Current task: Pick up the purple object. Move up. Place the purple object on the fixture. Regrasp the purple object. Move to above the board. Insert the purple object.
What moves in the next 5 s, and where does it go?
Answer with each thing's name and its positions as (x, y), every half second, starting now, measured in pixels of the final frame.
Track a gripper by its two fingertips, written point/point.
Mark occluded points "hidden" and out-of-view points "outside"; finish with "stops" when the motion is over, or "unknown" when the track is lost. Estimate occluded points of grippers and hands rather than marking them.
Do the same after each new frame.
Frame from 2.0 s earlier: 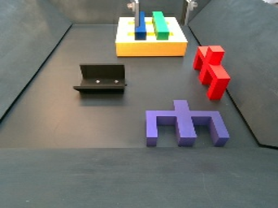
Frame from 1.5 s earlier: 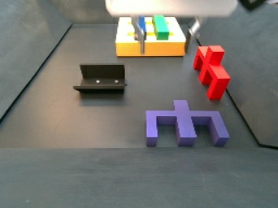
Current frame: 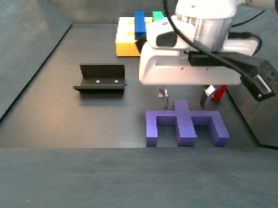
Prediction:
purple three-pronged block: (185, 123) (187, 123) (191, 121) (194, 116) (196, 116) (199, 111) (203, 105) (205, 102) (198, 100) (181, 93) (161, 84)
gripper: (165, 105)/(200, 105) (170, 110)/(192, 109) (176, 109)/(191, 108) (178, 105)/(194, 104) (181, 106)/(196, 105) (185, 90)/(202, 89) (185, 90)/(202, 89) (186, 90)/(203, 89) (183, 89)/(200, 88) (163, 82)/(180, 81) (147, 74)/(163, 74)

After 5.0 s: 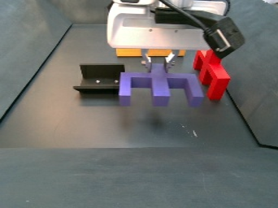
purple three-pronged block: (161, 84) (145, 82) (130, 80) (121, 74) (110, 66) (97, 54) (91, 55) (95, 63) (101, 68) stops
gripper: (147, 74)/(163, 74) (135, 71)/(150, 71) (121, 67)/(136, 68) (114, 59)/(129, 61) (104, 50)/(120, 53) (86, 31)/(102, 33) (85, 40)/(100, 41) (88, 48)/(102, 49) (97, 53)/(110, 54) (94, 54)/(108, 55) (84, 54)/(115, 55)

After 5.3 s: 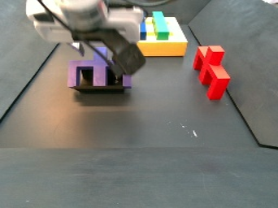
gripper: (82, 52)/(114, 53) (79, 43)/(111, 44) (80, 39)/(113, 38) (81, 38)/(114, 37) (83, 35)/(116, 35) (85, 32)/(118, 32) (86, 42)/(118, 43) (84, 52)/(115, 52) (83, 55)/(114, 55) (84, 57)/(115, 57) (85, 59)/(116, 59)

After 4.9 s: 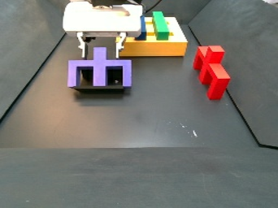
purple three-pronged block: (100, 70) (100, 69) (100, 67) (102, 67) (98, 57) (90, 20) hidden hidden hidden hidden hidden
gripper: (85, 58)/(116, 58) (94, 58)/(108, 58) (93, 56)/(107, 56) (96, 57)/(110, 57) (94, 57)/(108, 57) outside outside outside outside outside outside

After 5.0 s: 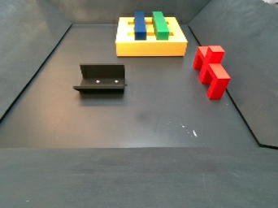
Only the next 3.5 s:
purple three-pronged block: hidden hidden (149, 2) (150, 4) (150, 7) (150, 10) (150, 12) (149, 15)
gripper: outside outside outside outside outside (144, 0)/(154, 1) (144, 2)/(154, 3) (144, 8)/(153, 9)

